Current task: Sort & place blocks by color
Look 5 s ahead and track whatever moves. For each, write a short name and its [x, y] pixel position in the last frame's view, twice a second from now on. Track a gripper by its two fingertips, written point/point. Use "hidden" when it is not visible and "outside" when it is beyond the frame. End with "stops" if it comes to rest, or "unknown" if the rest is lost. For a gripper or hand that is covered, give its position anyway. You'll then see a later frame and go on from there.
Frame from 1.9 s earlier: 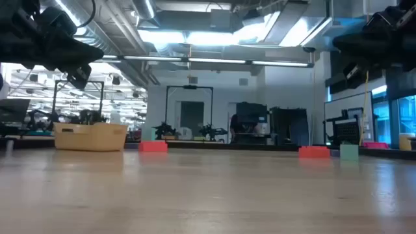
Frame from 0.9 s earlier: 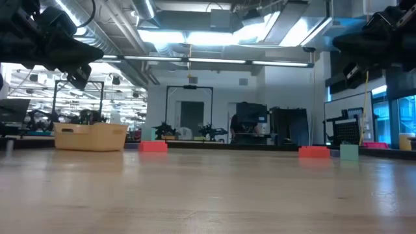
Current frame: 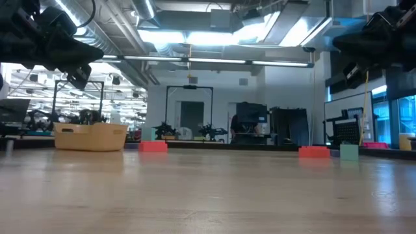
robot's right gripper: [331, 42]/[330, 44] [331, 42]/[330, 44] [331, 42]/[330, 44] [331, 42]/[330, 44] [331, 42]/[330, 44] [327, 41]/[326, 43] [332, 15]/[331, 17] [304, 14]/[307, 22] [310, 66]/[329, 71] [321, 82]/[342, 84] [324, 104]/[346, 105]

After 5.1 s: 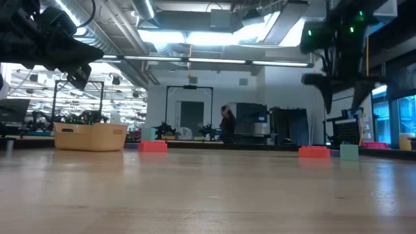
purple block: [341, 153] [341, 153] [341, 153] [341, 153] [343, 153] [340, 149] [290, 77] [287, 35] [285, 14] [280, 5] [264, 2]
robot's left gripper: [103, 55]/[103, 55] [103, 55]/[103, 55] [103, 55]/[103, 55] [103, 55]/[103, 55] [103, 55]/[103, 55] [103, 55]/[103, 55] [107, 57]/[107, 57] outside outside outside [184, 3]/outside
robot's right gripper: [328, 113]/[351, 115] [331, 138]/[354, 142] [325, 142]/[347, 147] [330, 152]/[352, 155] [337, 154]/[352, 155] [334, 145]/[343, 147] [284, 70]/[287, 78] [282, 23]/[281, 34] [282, 0]/[280, 12] [279, 2]/[277, 13] outside

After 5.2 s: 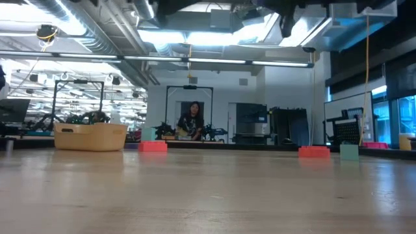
purple block: [255, 1] hidden hidden hidden [210, 3] hidden hidden [99, 89] [86, 125] hidden hidden
robot's left gripper: outside outside outside outside outside outside [152, 10]/[153, 3] [103, 94]/[107, 93] [96, 130]/[100, 130] [90, 140]/[94, 141] [91, 140]/[97, 140]

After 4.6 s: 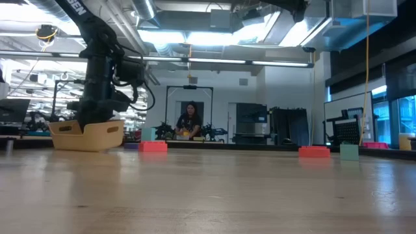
robot's left gripper: [89, 140]/[94, 141] [92, 137]/[99, 138] [136, 66]/[142, 60] outside outside outside [152, 38]/[157, 32] [128, 118]/[136, 115] [127, 136]/[134, 135] [127, 144]/[134, 145] [127, 148]/[133, 149]

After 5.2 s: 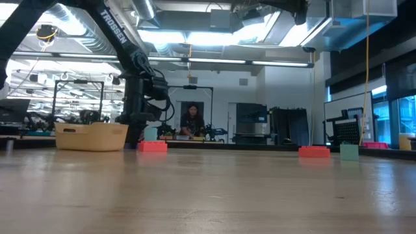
purple block: [131, 146] hidden hidden hidden hidden hidden [101, 109] [87, 127] hidden hidden hidden
robot's left gripper: [127, 148]/[132, 149] [130, 126]/[133, 127] [156, 31]/[158, 27] outside outside [163, 3]/outside [101, 86]/[104, 84] [86, 128]/[90, 127] [86, 144]/[90, 144] [85, 144]/[91, 144] [107, 110]/[113, 108]
robot's right gripper: outside/[260, 1] outside/[260, 1] outside outside outside outside outside stops

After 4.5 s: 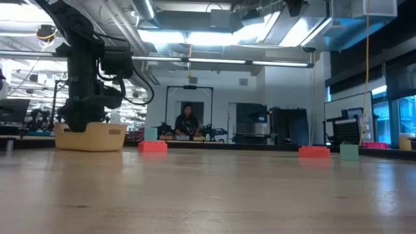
robot's left gripper: [85, 144]/[91, 144] [107, 110]/[113, 108] outside outside outside outside outside stops

